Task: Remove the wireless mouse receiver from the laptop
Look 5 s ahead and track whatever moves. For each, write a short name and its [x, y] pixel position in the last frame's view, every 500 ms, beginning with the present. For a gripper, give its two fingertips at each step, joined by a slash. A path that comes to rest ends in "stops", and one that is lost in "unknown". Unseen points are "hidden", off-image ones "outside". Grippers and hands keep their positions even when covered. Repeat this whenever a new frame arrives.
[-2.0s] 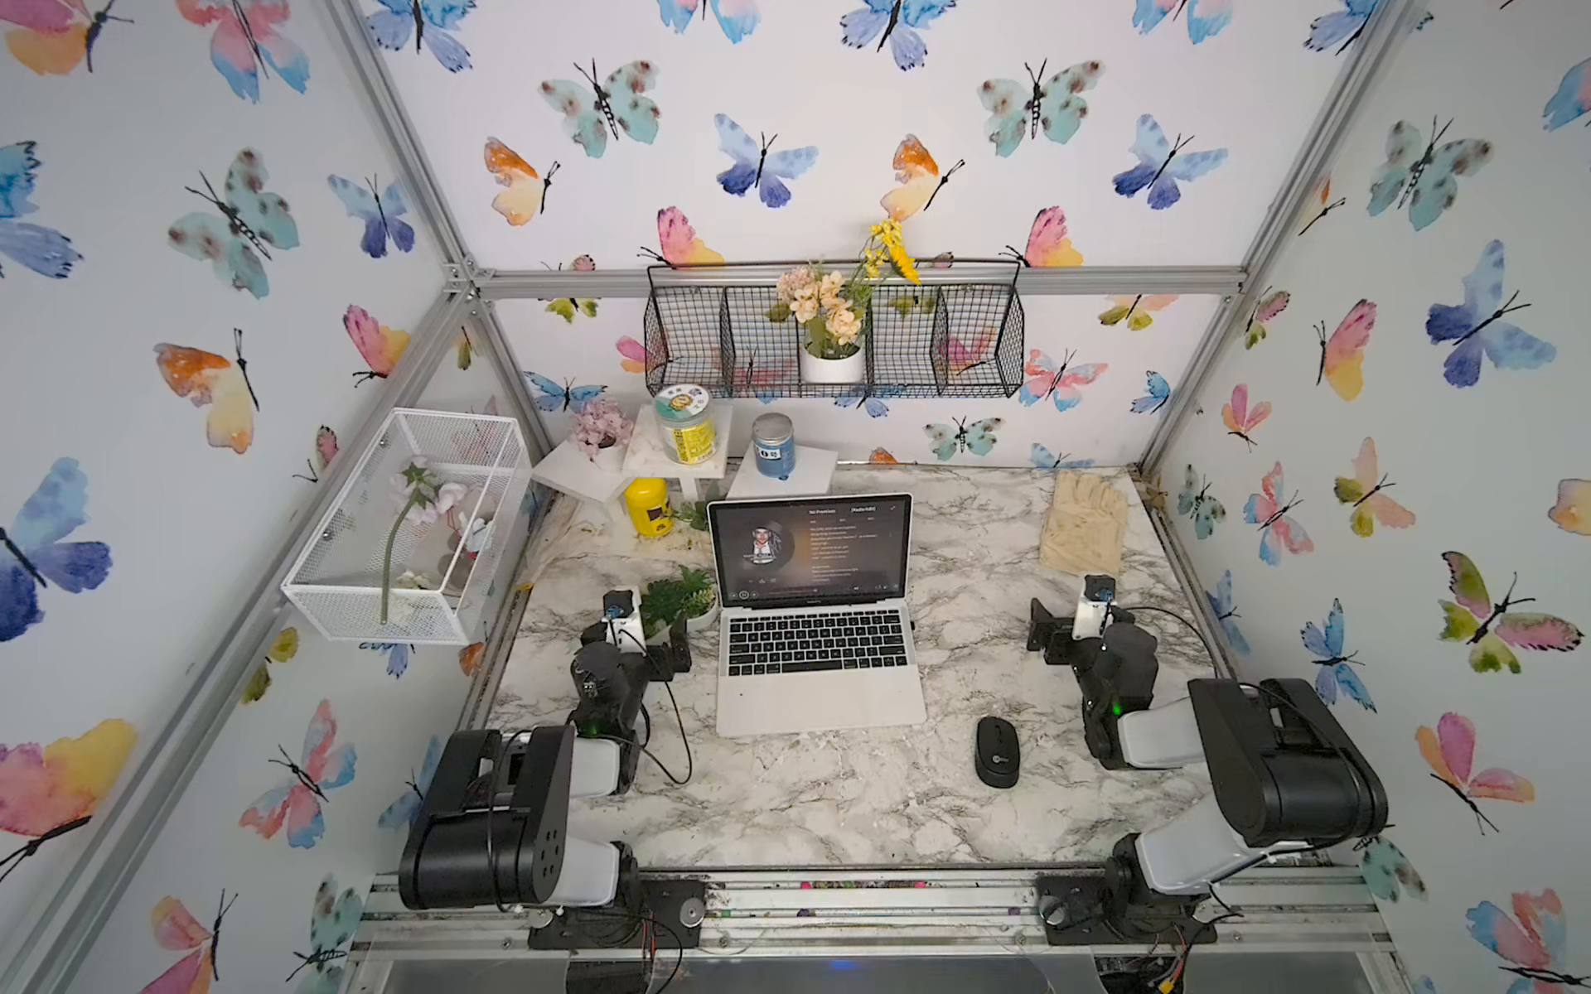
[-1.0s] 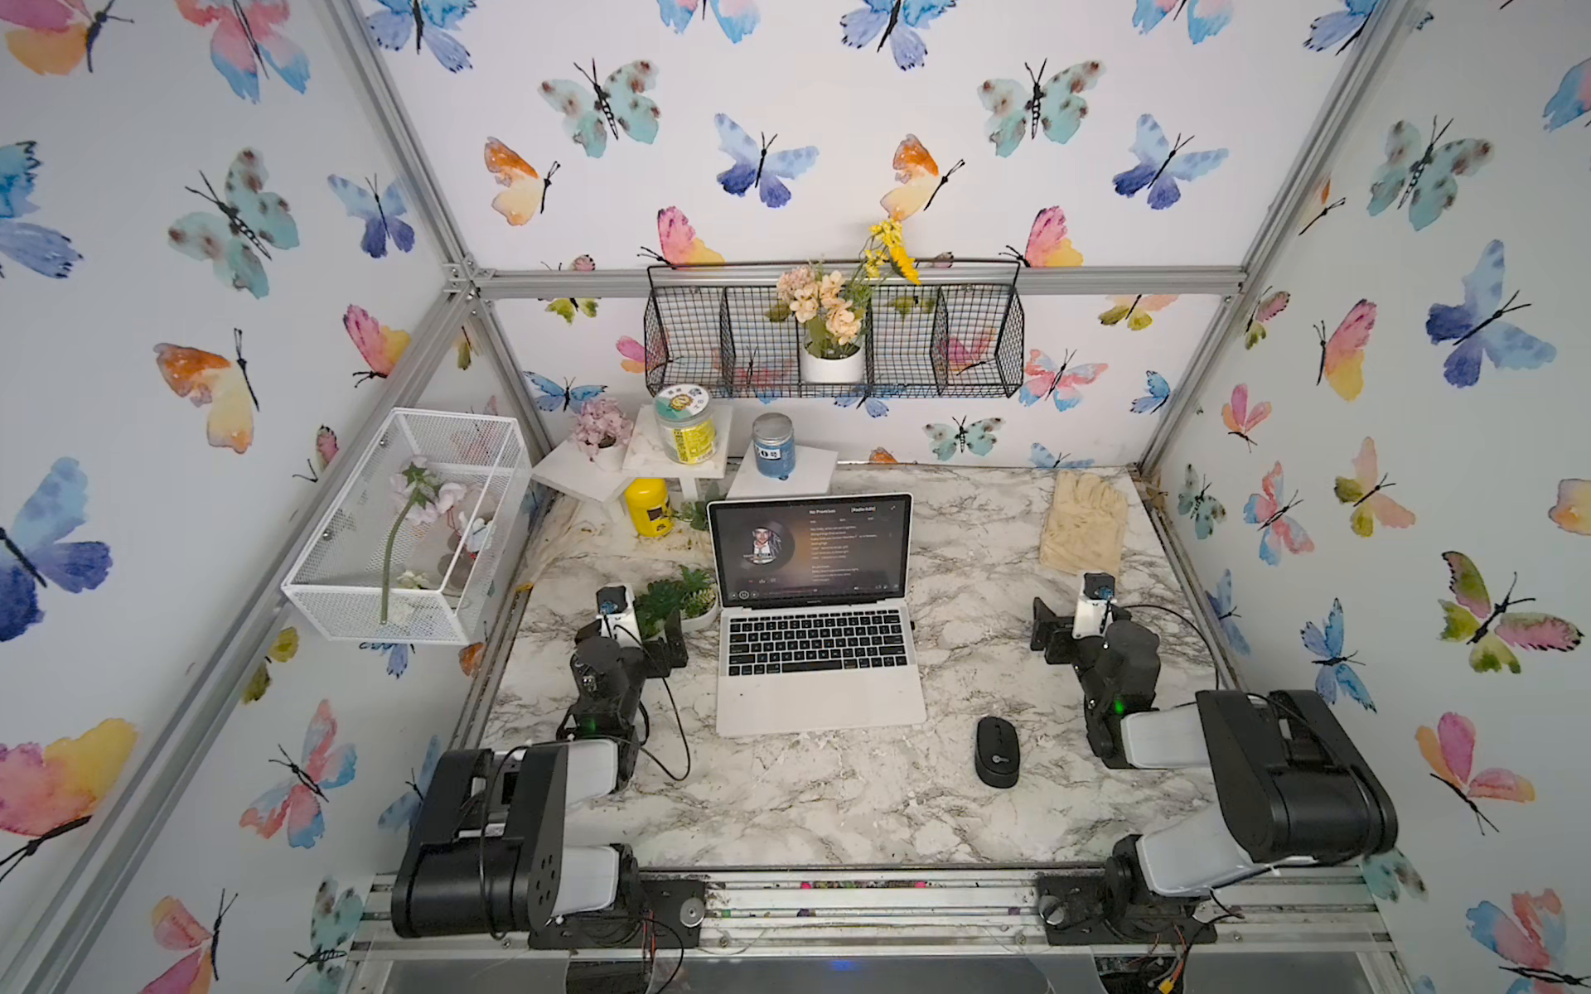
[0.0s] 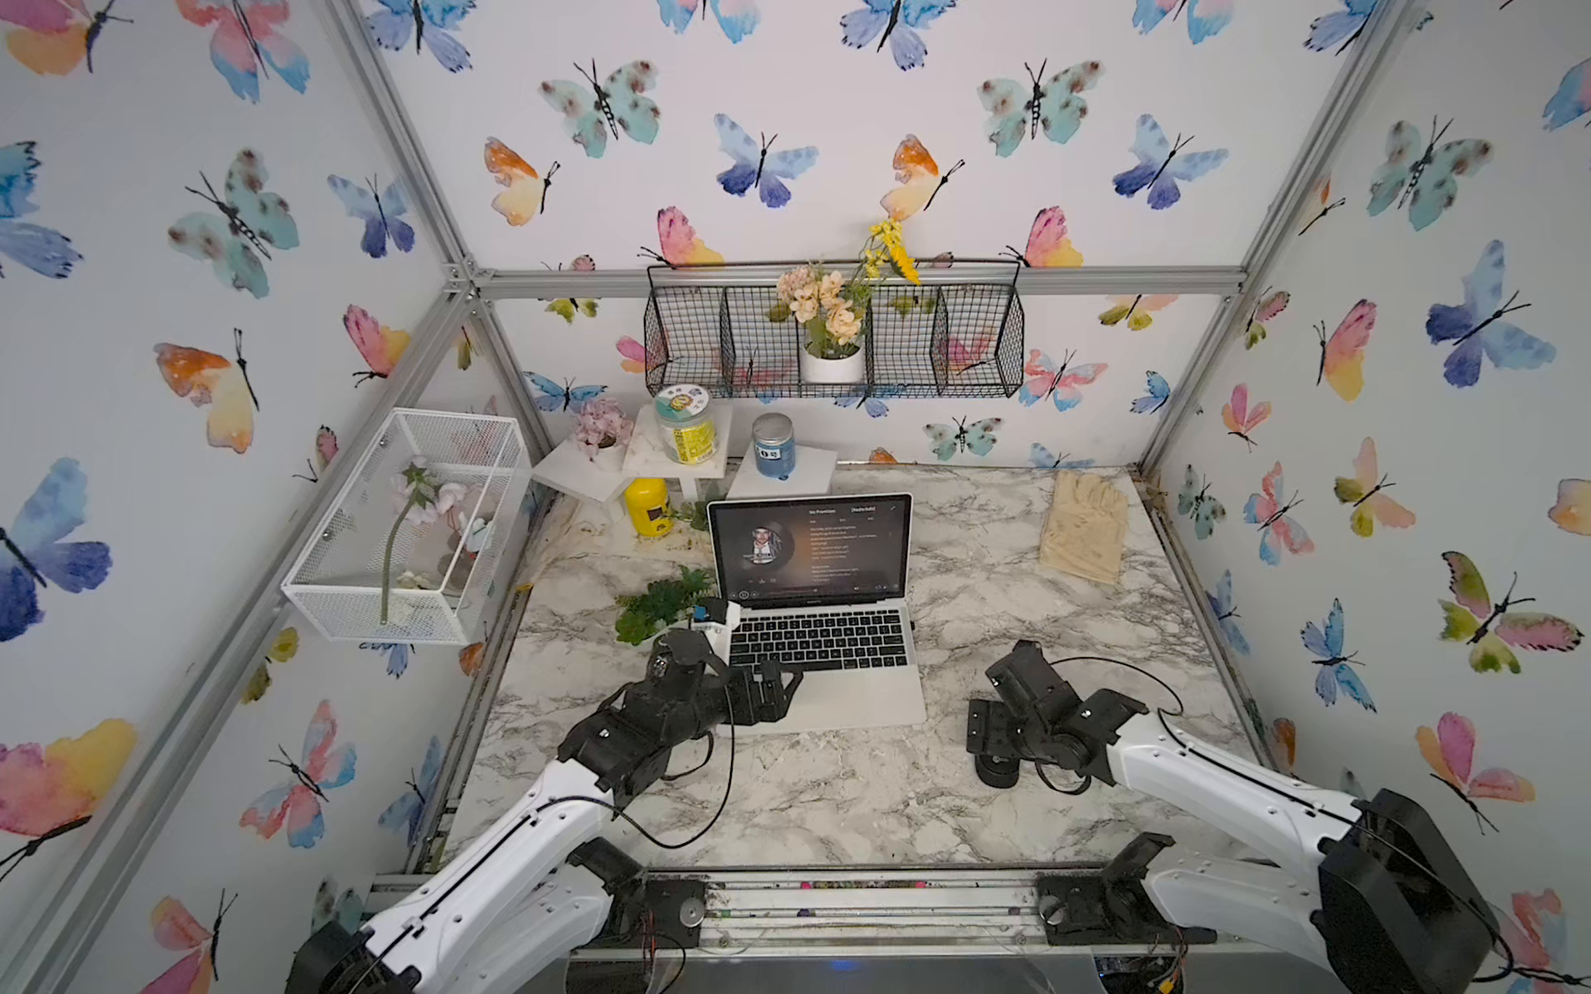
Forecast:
black wireless mouse: [997, 750] [988, 743] [921, 689] [862, 670] [843, 686] [839, 686] [843, 683] [845, 657] [845, 626] [845, 624] [838, 612]
black mouse battery cover: hidden hidden hidden hidden hidden hidden hidden [870, 663] [872, 633] [873, 631] [866, 617]
left gripper: [791, 711]/[803, 673] [803, 709]/[814, 672] [820, 681]/[823, 641] [823, 675]/[817, 616] [810, 703]/[803, 614] [823, 699]/[828, 643] [834, 689]/[839, 666] [840, 664]/[843, 641] [838, 631]/[845, 606] [838, 629]/[845, 604] [828, 619]/[836, 595]
right gripper: [970, 750]/[972, 706] [962, 765]/[966, 726] [904, 708]/[904, 673] [854, 683]/[852, 653] [840, 693]/[838, 671] [839, 691]/[839, 671] [848, 675]/[848, 657] [867, 608]/[866, 597] [851, 644]/[858, 622] stops

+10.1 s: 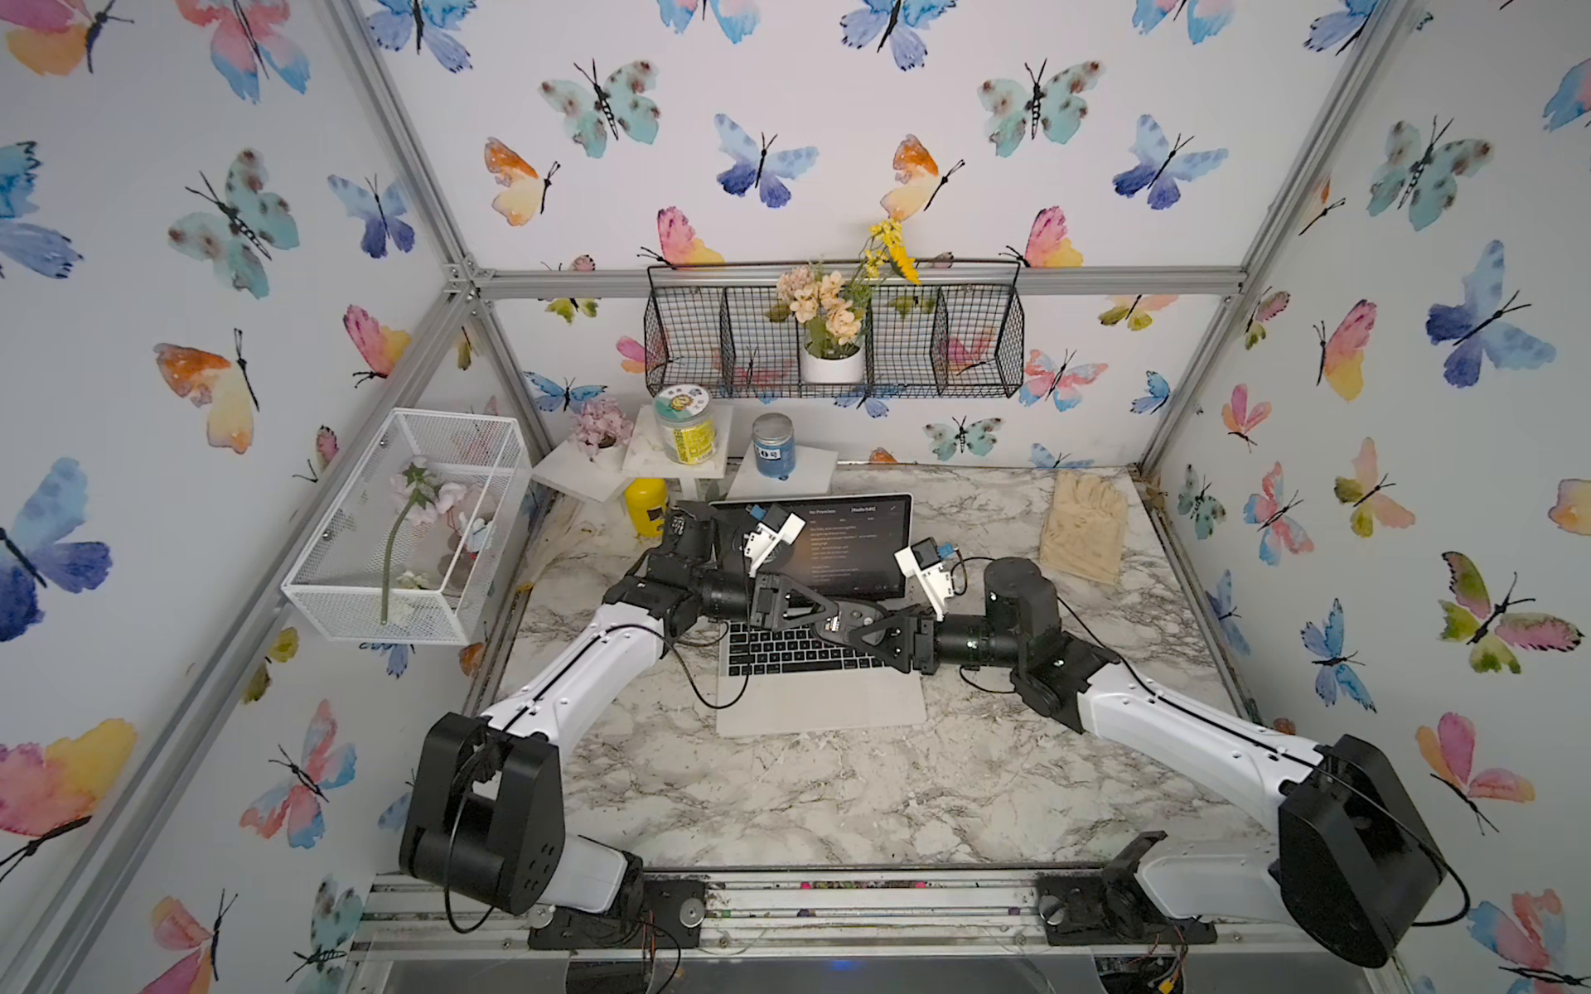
black wireless mouse: [845, 624] [845, 621] [845, 624] [845, 624] [845, 626] [839, 622] [813, 611] [775, 630] [793, 624] [806, 685] [795, 770]
black mouse battery cover: [873, 631] [873, 629] [873, 631] [873, 632] [875, 634] [870, 641] [851, 699] stops
left gripper: [833, 626]/[840, 604] [835, 629]/[843, 606] [835, 631]/[842, 609] [833, 631]/[840, 609] [832, 631]/[840, 609] [828, 630]/[835, 608] [811, 621]/[815, 598] [777, 645]/[776, 616] [792, 639]/[789, 611] [805, 701]/[800, 671] [796, 787]/[790, 751]
right gripper: [848, 636]/[850, 629] [850, 634]/[852, 626] [860, 634]/[863, 627] [860, 636]/[862, 629] [858, 639]/[861, 631] [864, 639]/[866, 631] [871, 641]/[874, 633] [860, 700]/[862, 692] [880, 710]/[882, 697] [882, 712]/[883, 692] [838, 710]/[836, 692]

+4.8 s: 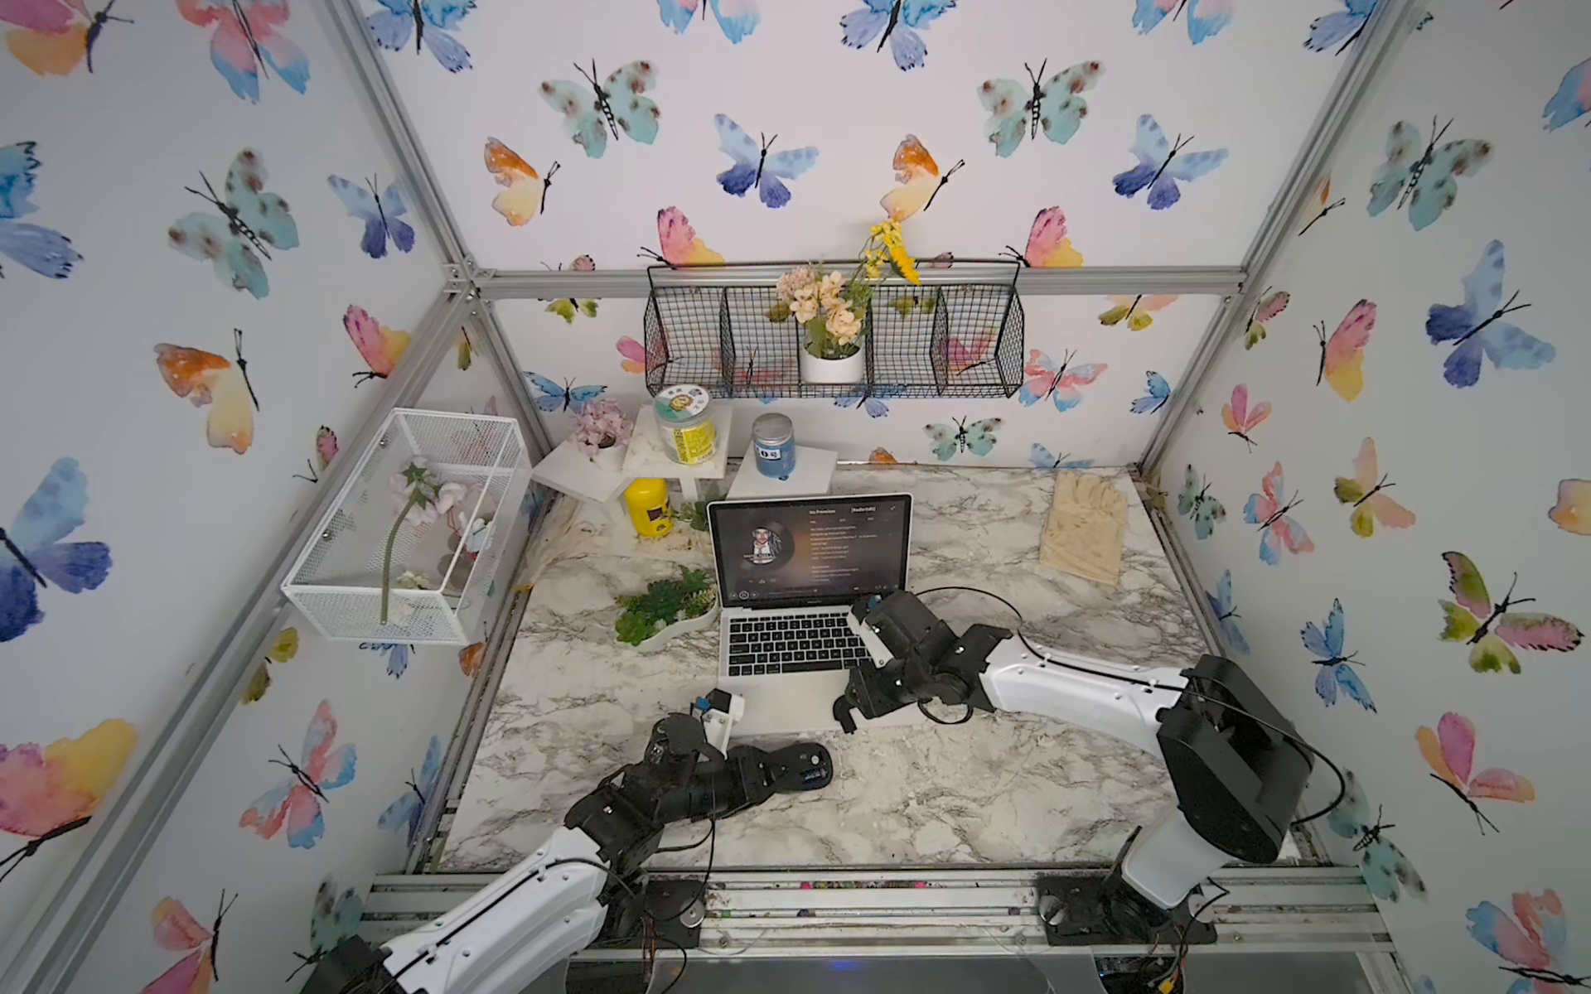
black mouse battery cover: [848, 711] [848, 711] [850, 711] [868, 693] [865, 696] hidden hidden hidden [972, 683] stops
left gripper: [795, 785]/[788, 750] [798, 790]/[793, 753] [798, 790]/[791, 753] [820, 773]/[818, 738] [815, 783]/[805, 748] [788, 778]/[800, 755] [774, 743]/[789, 727] [754, 687]/[765, 672] [739, 665]/[745, 648] [728, 670]/[730, 646] [721, 673]/[721, 645]
right gripper: [845, 708]/[845, 688] [823, 713]/[818, 698] [840, 728]/[838, 713] [917, 711]/[912, 696] [860, 713]/[850, 696] [848, 721]/[833, 696] [876, 725]/[863, 703] [933, 714]/[921, 694] [953, 664]/[939, 638] [936, 646]/[931, 628] [919, 634]/[919, 622]

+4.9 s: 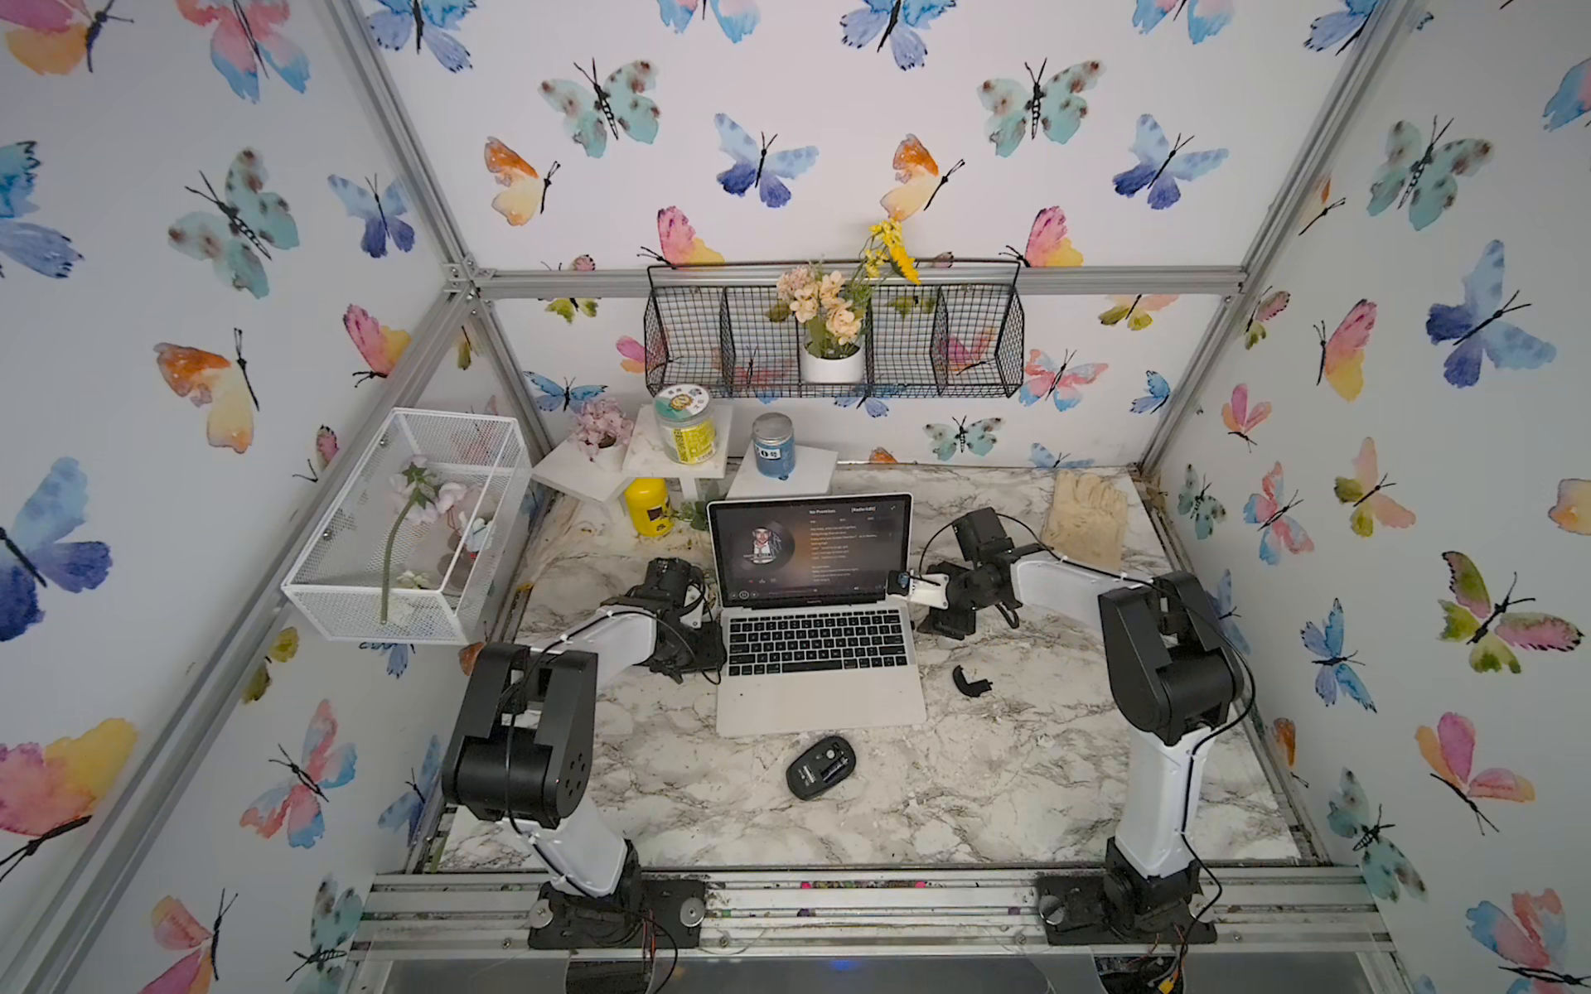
left gripper: [721, 673]/[721, 646] [721, 668]/[721, 641] [721, 663]/[721, 637] [725, 653]/[725, 629] [734, 647]/[736, 622] [740, 658]/[740, 635] [781, 660]/[781, 636] [831, 659]/[831, 632] [844, 656]/[844, 633] stops
right gripper: [920, 634]/[920, 621] [915, 639]/[915, 624] [909, 635]/[909, 624] [907, 634]/[907, 624] [911, 636]/[911, 626] [938, 626]/[938, 616] [912, 635]/[912, 625] [870, 649]/[870, 639] [861, 651]/[861, 641] [877, 622]/[877, 613] [877, 610]/[877, 602]

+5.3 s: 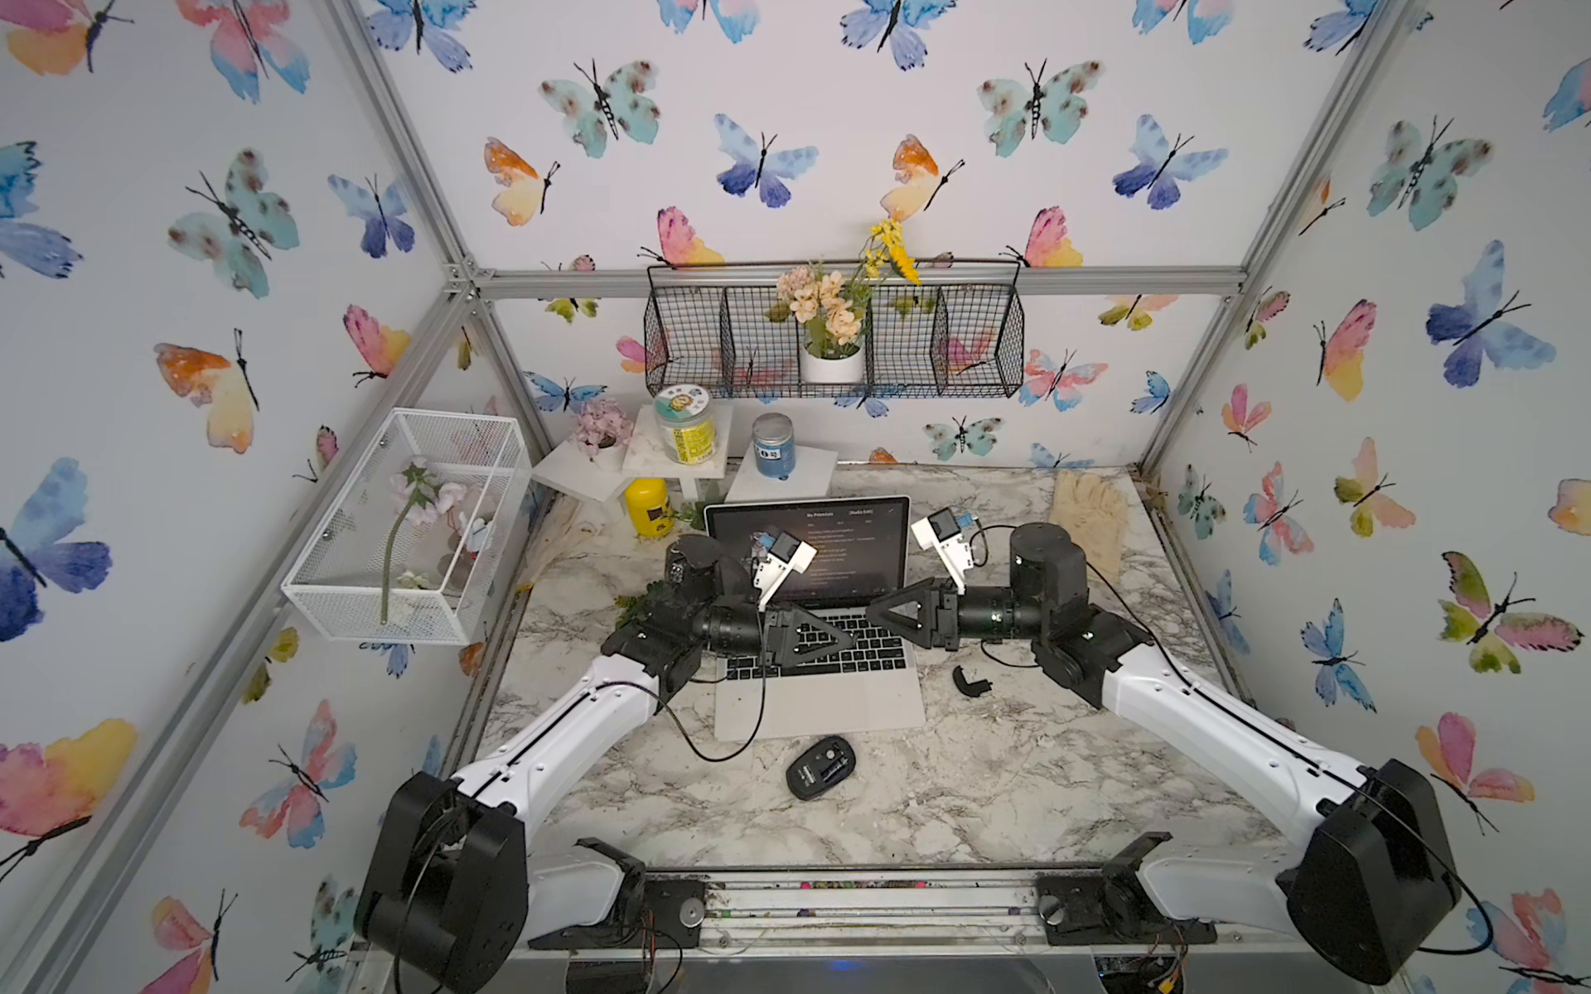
black wireless mouse: [820, 765] [820, 765] [820, 765] [820, 765] [820, 765] [820, 765] [820, 765] [835, 768] [875, 766] [897, 763] [897, 763]
tiny USB mouse receiver: [865, 614] [855, 634] [849, 635] [844, 660] [834, 730] [824, 783] [824, 791] [843, 795] [878, 793] [897, 790] [897, 785]
left gripper: [853, 646]/[850, 636] [855, 639]/[855, 629] [853, 639]/[853, 631] [845, 663]/[846, 658] [833, 733]/[833, 728] [827, 786]/[822, 781] [826, 793]/[821, 788] [845, 797]/[840, 792] [880, 795]/[875, 790] [900, 792]/[895, 788] [900, 788]/[895, 783]
right gripper: [865, 616]/[865, 609] [858, 636]/[858, 629] [852, 638]/[853, 626] [858, 644]/[860, 629] [874, 655]/[876, 643] [878, 668]/[881, 656] [880, 676]/[883, 663] [883, 676]/[885, 665] [914, 697]/[914, 686] [940, 722]/[937, 710] [945, 738]/[942, 726]

